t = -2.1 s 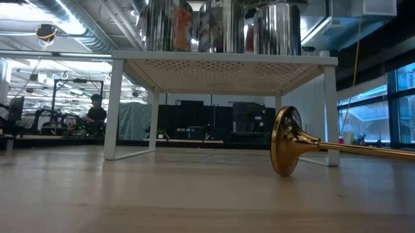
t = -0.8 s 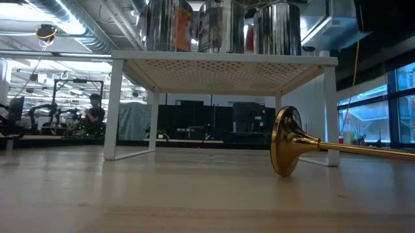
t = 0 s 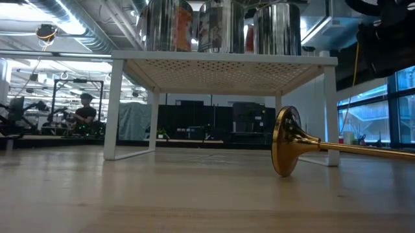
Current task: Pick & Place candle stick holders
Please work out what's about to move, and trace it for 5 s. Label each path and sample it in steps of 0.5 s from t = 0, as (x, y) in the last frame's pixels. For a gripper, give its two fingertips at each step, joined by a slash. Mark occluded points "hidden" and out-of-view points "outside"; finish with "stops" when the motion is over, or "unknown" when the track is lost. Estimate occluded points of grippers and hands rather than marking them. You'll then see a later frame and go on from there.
gold candlestick holder: (331, 146) (292, 40) hidden hidden hidden hidden hidden hidden hidden hidden hidden

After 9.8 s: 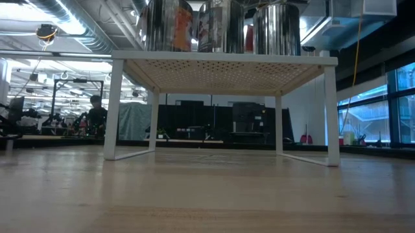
robot's left gripper: outside outside outside (186, 20)/(185, 19) (190, 37)/(190, 37) (190, 45)/(190, 44) (187, 45)/(187, 45) (187, 44)/(187, 44) (187, 45)/(187, 45) stops
robot's right gripper: outside outside outside outside outside/(288, 12) outside/(292, 11) stops

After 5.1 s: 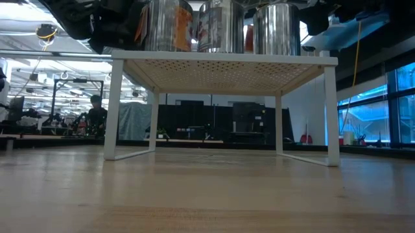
robot's left gripper: (190, 48)/(190, 48) (190, 50)/(190, 49) (189, 57)/(189, 56) (189, 55)/(188, 54) (187, 57)/(187, 53) (179, 51)/(179, 45) (166, 45)/(165, 37) (155, 26)/(150, 13) outside outside outside
robot's right gripper: outside/(292, 12) outside/(292, 12) outside/(292, 12) outside/(294, 9) outside/(294, 10) outside/(294, 11) outside/(294, 11) outside/(294, 10) outside outside outside

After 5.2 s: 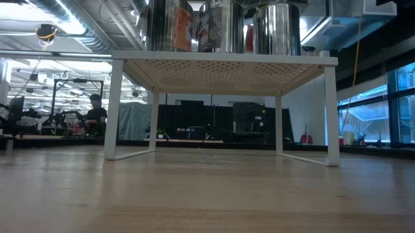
robot's left gripper: outside outside outside outside outside outside outside (142, 0)/(142, 0) (145, 23)/(145, 23) (147, 34)/(147, 34) (151, 32)/(151, 32)
robot's right gripper: outside outside outside outside outside outside/(303, 1) outside/(308, 9) outside/(308, 9) outside/(309, 10) outside/(308, 10) outside/(301, 19)

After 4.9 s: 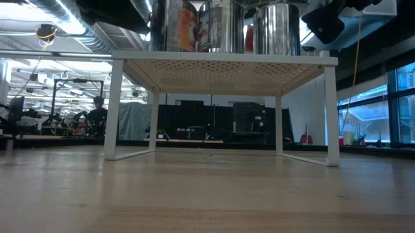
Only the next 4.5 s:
robot's left gripper: (150, 34)/(150, 34) (153, 32)/(153, 32) (154, 32)/(154, 32) (154, 32)/(154, 32) (149, 25)/(149, 25) outside outside outside outside outside
robot's right gripper: outside/(303, 17) outside/(292, 20) outside/(292, 16) outside/(293, 8) outside/(302, 0) outside outside outside outside/(305, 19) (321, 33)/(304, 48)

